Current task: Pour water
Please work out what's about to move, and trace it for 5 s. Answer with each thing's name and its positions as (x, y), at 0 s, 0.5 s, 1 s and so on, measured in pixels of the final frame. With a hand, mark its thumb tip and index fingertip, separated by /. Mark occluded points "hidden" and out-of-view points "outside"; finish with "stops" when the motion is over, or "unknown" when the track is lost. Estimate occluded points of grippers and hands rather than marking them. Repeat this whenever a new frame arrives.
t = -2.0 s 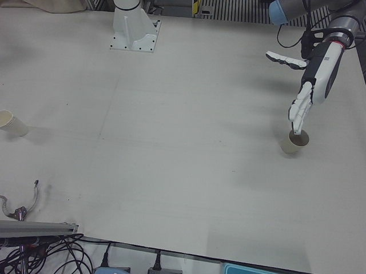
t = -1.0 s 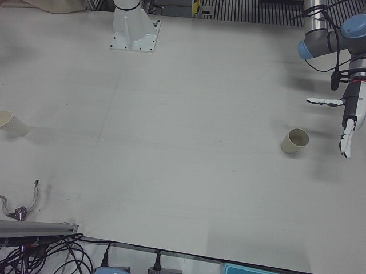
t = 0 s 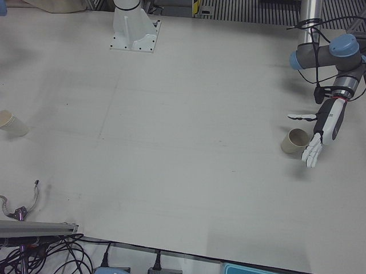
beige paper cup: (295, 141) (294, 141) (293, 141) (292, 141) (292, 140) (292, 138) (294, 135) (297, 133) (291, 128) (282, 122) (277, 121)
right robot hand: (288, 116)/(303, 160) (288, 115)/(305, 164) (286, 119)/(300, 165) (284, 123)/(294, 165) (282, 126)/(289, 164) (282, 127)/(286, 150) (284, 128)/(286, 144) (288, 129)/(287, 140) (278, 126)/(278, 134) (266, 122)/(267, 128) (262, 121)/(262, 127)

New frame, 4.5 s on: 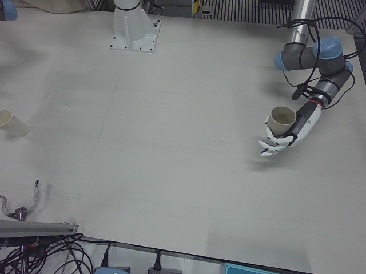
beige paper cup: (281, 121) (276, 121) (272, 121) (271, 121) (272, 122) (272, 123) (264, 121) (193, 108) (122, 95) (107, 90) (101, 85)
cream paper cup: (12, 123) (12, 123) (12, 123) (11, 123) (9, 124) (7, 123) (1, 117) hidden hidden hidden (39, 51)
right robot hand: (265, 122)/(266, 127) (262, 121)/(262, 127) (258, 120)/(258, 126) (257, 121)/(257, 127) (258, 122)/(259, 128) (258, 122)/(258, 128) (250, 121)/(250, 127) (190, 105)/(181, 114) (130, 89)/(111, 102) (116, 84)/(97, 96) (111, 80)/(91, 92)
left robot hand: outside outside (14, 108)/(0, 139) (15, 111)/(3, 137) (16, 117)/(7, 133) (15, 118)/(9, 129) (7, 107)/(0, 122) outside outside outside (50, 53)/(54, 66)

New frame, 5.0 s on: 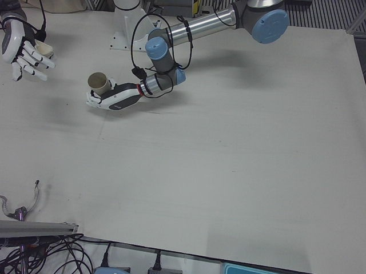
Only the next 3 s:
beige paper cup: (101, 85) (98, 83) (97, 82) (113, 95) (128, 107) (191, 126) (253, 143)
right robot hand: (110, 79)/(90, 91) (108, 78)/(88, 89) (108, 77)/(88, 88) (122, 88)/(103, 101) (137, 99)/(119, 114) (196, 118)/(180, 134) (254, 135)/(240, 150)
left robot hand: (50, 53)/(54, 66) (60, 51)/(71, 67) (68, 50)/(87, 67) outside outside outside outside

